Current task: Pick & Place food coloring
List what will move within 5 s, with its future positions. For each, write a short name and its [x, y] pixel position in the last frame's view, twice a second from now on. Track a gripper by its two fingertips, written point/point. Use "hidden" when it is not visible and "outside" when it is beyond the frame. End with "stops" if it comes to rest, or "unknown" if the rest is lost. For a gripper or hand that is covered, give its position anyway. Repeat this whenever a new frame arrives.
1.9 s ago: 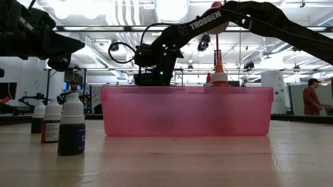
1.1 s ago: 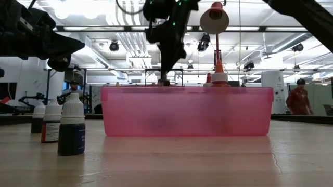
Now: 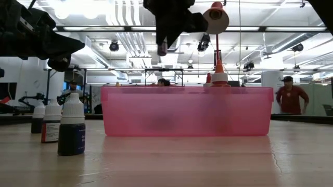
pink-label food coloring bottle: [162, 45] [163, 74] [157, 87] [153, 95] hidden hidden hidden hidden hidden hidden hidden
robot's right gripper: [161, 45]/[166, 48] [161, 74]/[166, 75] [151, 83]/[156, 84] [150, 89]/[155, 90] [154, 103]/[159, 103] [158, 108]/[162, 108] [155, 112]/[159, 112] [158, 116]/[163, 116] [154, 116]/[166, 115] [149, 103]/[160, 105] [151, 87]/[161, 88]

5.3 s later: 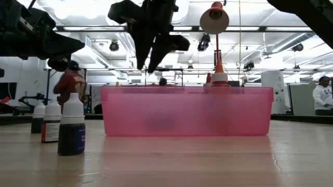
robot's right gripper: [141, 71]/[150, 74] [147, 68]/[153, 70] [147, 72]/[148, 74] [147, 90]/[148, 91] [146, 103]/[146, 104] [142, 110]/[142, 111] [143, 113]/[143, 113] [143, 113]/[143, 113] [149, 103]/[149, 103] [156, 69]/[156, 69] [162, 43]/[163, 44]

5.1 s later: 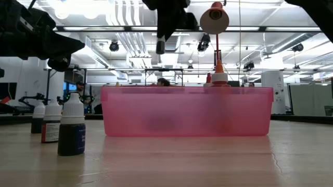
dark food coloring bottle: [161, 44] [160, 64] [159, 84] hidden hidden hidden hidden hidden hidden hidden hidden
robot's right gripper: [161, 40]/[163, 41] [158, 56]/[161, 57] [157, 83]/[160, 84] [163, 96]/[165, 96] [167, 103]/[170, 103] [168, 109]/[170, 109] [164, 111]/[167, 111] [163, 108]/[171, 109] [170, 81]/[176, 82] [162, 39]/[165, 45] outside/[145, 6]

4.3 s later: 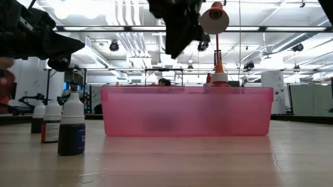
blue-label food coloring bottle: [72, 126] [72, 126] [72, 126] [72, 126] [72, 126] [72, 126] [72, 126] [70, 126] [69, 126] [62, 94] [96, 70]
robot's right gripper: [169, 57]/[173, 60] [155, 6]/[152, 19] outside/[125, 8] outside/[83, 20] [101, 26]/[87, 43] [88, 85]/[79, 89] [69, 106]/[65, 103] [74, 119]/[71, 114] [70, 119]/[69, 117] [62, 90]/[62, 91] [84, 31]/[86, 34]

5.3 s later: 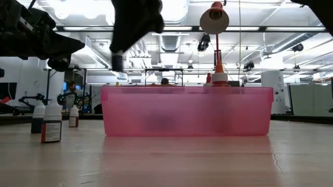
blue-label food coloring bottle: [118, 57] [132, 73] [137, 84] [137, 86] [146, 95] hidden hidden hidden hidden hidden hidden
robot's right gripper: [115, 51]/[117, 53] [130, 68]/[133, 69] [136, 80]/[140, 80] [136, 81]/[141, 82] [143, 92]/[147, 93] [146, 109]/[150, 109] [148, 111]/[152, 111] [148, 111]/[152, 111] [147, 113]/[152, 113] [144, 113]/[149, 113] [139, 113]/[150, 113]

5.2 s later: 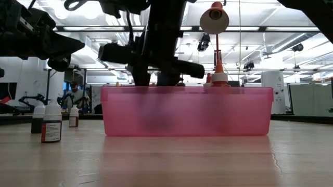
robot's right gripper: [142, 109]/[153, 110] [133, 78]/[145, 80] [115, 32]/[123, 42] outside/[85, 15] [62, 53]/[72, 61] [49, 93]/[61, 96] [38, 109]/[53, 108] [44, 121]/[57, 118] [47, 118]/[54, 116] [46, 112]/[48, 112] [44, 99]/[47, 99]

